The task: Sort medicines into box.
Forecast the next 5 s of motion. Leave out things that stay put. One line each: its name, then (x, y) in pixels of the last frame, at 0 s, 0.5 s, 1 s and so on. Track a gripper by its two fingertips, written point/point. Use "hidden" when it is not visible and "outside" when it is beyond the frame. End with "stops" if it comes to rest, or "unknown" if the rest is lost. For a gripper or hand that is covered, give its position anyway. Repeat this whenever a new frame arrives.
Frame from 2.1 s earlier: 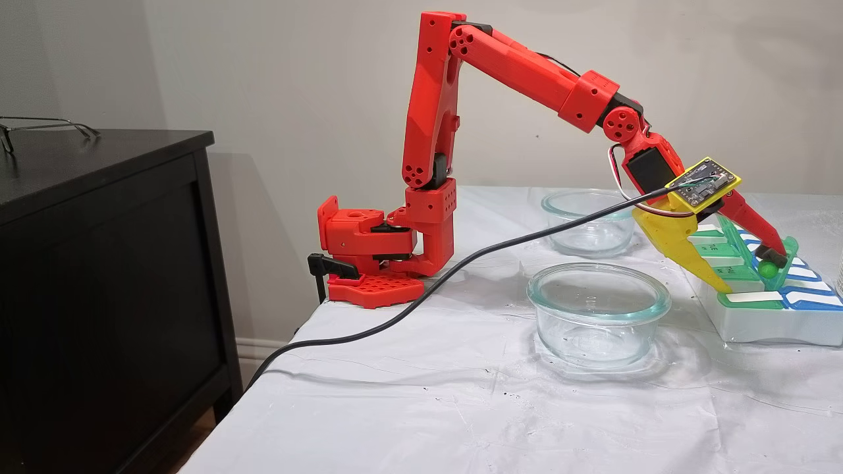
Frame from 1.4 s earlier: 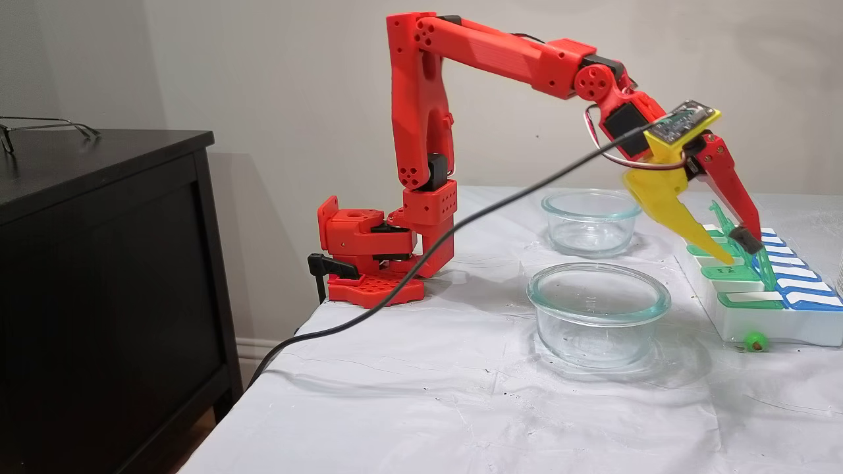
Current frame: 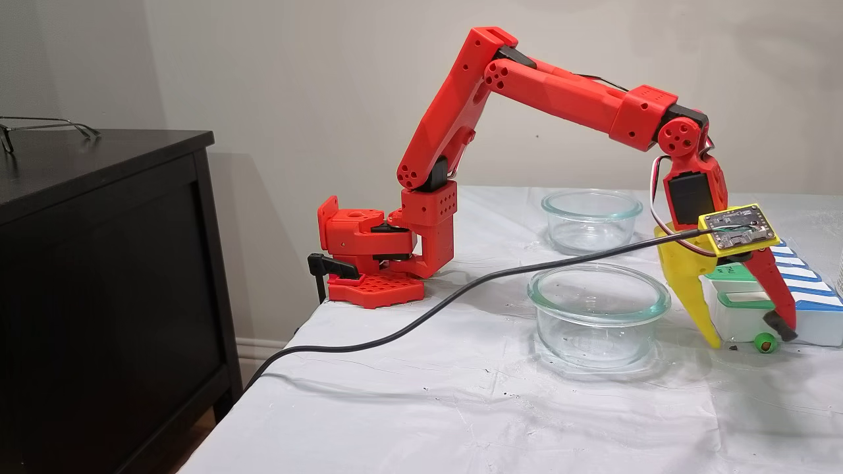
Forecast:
green round pill: (765, 342) (765, 342) (757, 344) (753, 342) (741, 314) (732, 262) (728, 261) hidden hidden hidden hidden
red and yellow gripper: (718, 348)/(792, 338) (744, 345)/(796, 336) (739, 350)/(780, 344) (743, 349)/(772, 344) (731, 322)/(758, 316) (724, 271)/(750, 263) (720, 270)/(745, 261) (724, 278)/(752, 267) (722, 285)/(756, 271) (724, 263)/(749, 250) (735, 207)/(742, 200)

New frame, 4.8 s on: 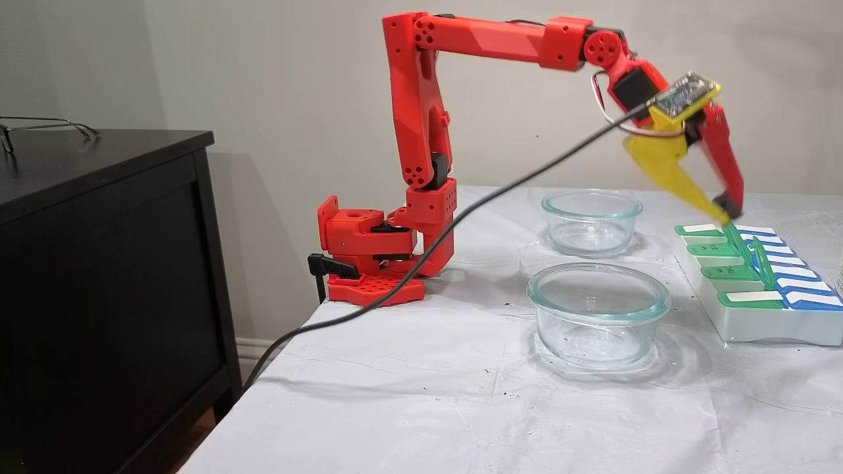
green pill box lid: (721, 217) (721, 217) (713, 221) (703, 233) stops
green pill box lid: (734, 237) (734, 237) (734, 237) (734, 237) (734, 237) (734, 237) (734, 237) (731, 239) (720, 249) (715, 254) (715, 254)
red and yellow gripper: (728, 224)/(736, 217) (744, 183)/(751, 175) (728, 216)/(736, 211) (714, 229)/(722, 225) (690, 241)/(699, 237) (715, 227)/(725, 222) (741, 214)/(750, 207) (731, 225)/(742, 220) (712, 244)/(723, 241) (713, 255)/(723, 252) (726, 255)/(736, 250)

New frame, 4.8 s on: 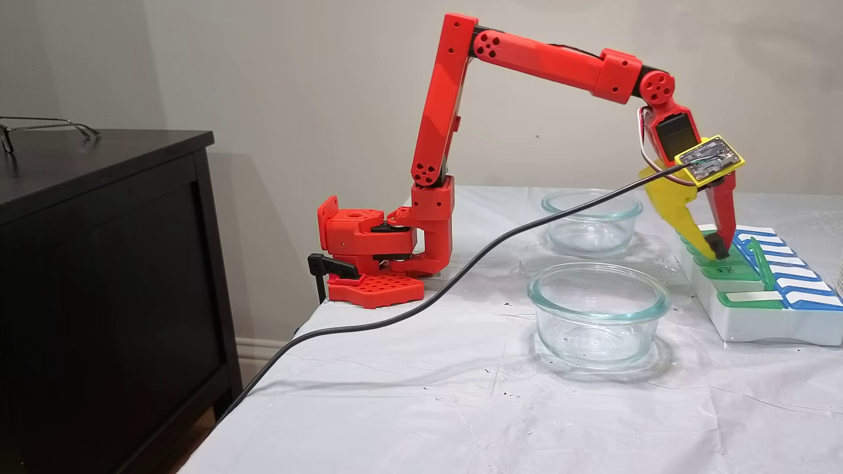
green pill box lid: (763, 265) (763, 265) (761, 266) (753, 271) (744, 277) (738, 282) stops
red and yellow gripper: (714, 261)/(724, 257) (744, 245)/(754, 241) (765, 236)/(775, 231) (749, 251)/(760, 246) (734, 266)/(745, 262) (724, 279)/(735, 276) (698, 262)/(708, 257) (581, 239)/(590, 234) (520, 273)/(529, 270) (513, 281)/(523, 279) (514, 282)/(523, 279)

